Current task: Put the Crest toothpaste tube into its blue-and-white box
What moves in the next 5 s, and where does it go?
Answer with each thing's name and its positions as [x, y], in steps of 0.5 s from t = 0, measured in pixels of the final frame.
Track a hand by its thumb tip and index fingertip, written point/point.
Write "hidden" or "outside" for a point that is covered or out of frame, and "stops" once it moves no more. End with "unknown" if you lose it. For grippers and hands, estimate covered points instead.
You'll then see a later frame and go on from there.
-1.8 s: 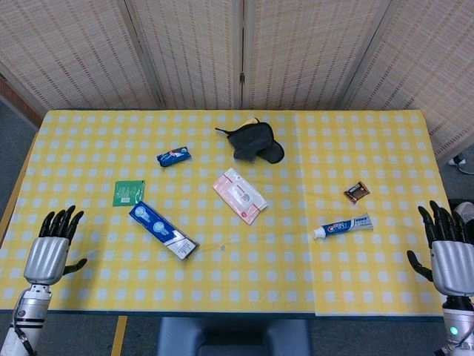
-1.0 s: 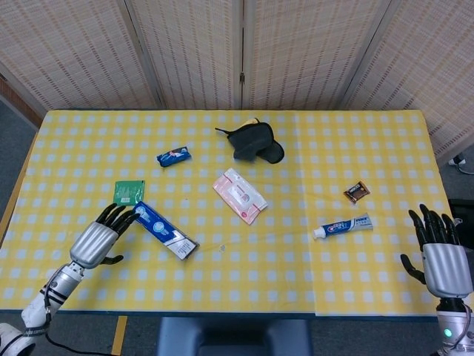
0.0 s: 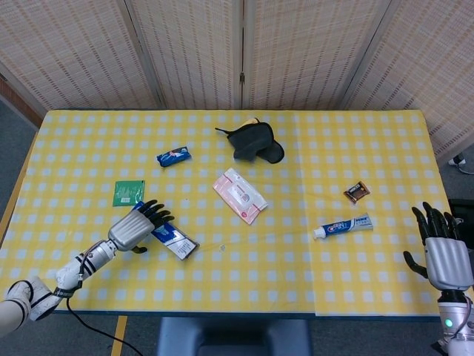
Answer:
blue-and-white toothpaste box: [164, 230] [164, 230] [160, 233] [158, 237] [154, 239] [149, 237] [148, 236] [147, 237] [143, 235] [140, 234] [141, 232]
Crest toothpaste tube: [344, 226] [344, 226] [344, 226] [344, 226] [344, 226] [344, 226] [344, 226] [344, 226] [344, 227] [340, 225] [329, 218]
left robot hand: [147, 249]/[174, 218] [147, 247]/[173, 219] [149, 246]/[170, 222] [148, 247]/[166, 226] [147, 248]/[160, 228] [146, 248]/[154, 227] [147, 249]/[152, 226] [146, 250]/[152, 227] [142, 248]/[147, 225] stops
right robot hand: [405, 252]/[413, 208] [407, 251]/[416, 207] [408, 252]/[417, 207] [407, 253]/[416, 208] [404, 255]/[411, 210] [395, 252]/[394, 208] [379, 240]/[366, 202] [348, 235]/[335, 210] [334, 236]/[322, 216] [328, 233]/[320, 217] [320, 225]/[315, 208]

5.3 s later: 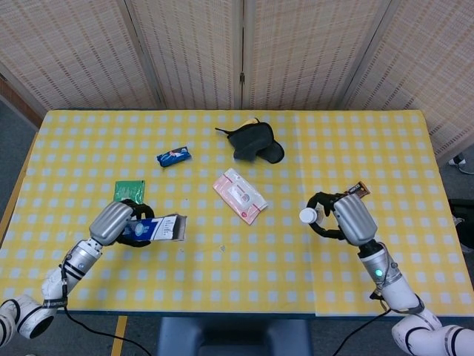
blue-and-white toothpaste box: [147, 230] [168, 237] [185, 239] [197, 241] [209, 244] [218, 245] [218, 247] [221, 250] stops
Crest toothpaste tube: [316, 216] [294, 227] [284, 230] [269, 221] [267, 216] [265, 213] [261, 212] [253, 219] [241, 234] [238, 240] [235, 241]
left robot hand: [150, 243]/[152, 219] [172, 251]/[175, 225] [188, 256]/[190, 225] [199, 259]/[201, 227] [211, 262]/[213, 229] [220, 265]/[221, 229] [220, 265]/[221, 230] [222, 268]/[224, 232] [224, 271]/[226, 234] stops
right robot hand: [311, 224]/[310, 205] [307, 234]/[298, 215] [298, 235]/[290, 217] [283, 225]/[274, 207] [283, 217]/[273, 199] [281, 211]/[271, 193] [274, 208]/[267, 189] [263, 215]/[256, 193] [250, 234]/[240, 210] [250, 239]/[232, 209] [251, 239]/[223, 199]

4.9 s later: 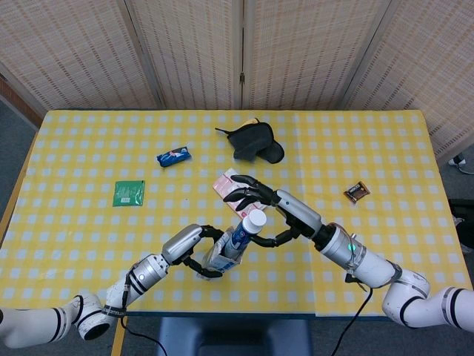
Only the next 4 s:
blue-and-white toothpaste box: [221, 254] [218, 247] [210, 244] [182, 239] [168, 242] [182, 249] [186, 247] stops
Crest toothpaste tube: [239, 239] [219, 250] [212, 245] [185, 240] hidden hidden hidden hidden hidden
left robot hand: [221, 274]/[224, 235] [219, 268]/[220, 228] [211, 263]/[210, 225] [184, 254]/[187, 224] [167, 254]/[173, 229] [176, 261]/[184, 234] [176, 260]/[191, 215] [132, 253]/[136, 205] [82, 250]/[73, 202]
right robot hand: [252, 237]/[224, 200] [249, 245]/[219, 196] [269, 232]/[250, 176] [302, 241]/[286, 184] [320, 250]/[305, 191] [323, 252]/[308, 193] [328, 251]/[315, 191] [357, 244]/[353, 189] [392, 237]/[394, 191]

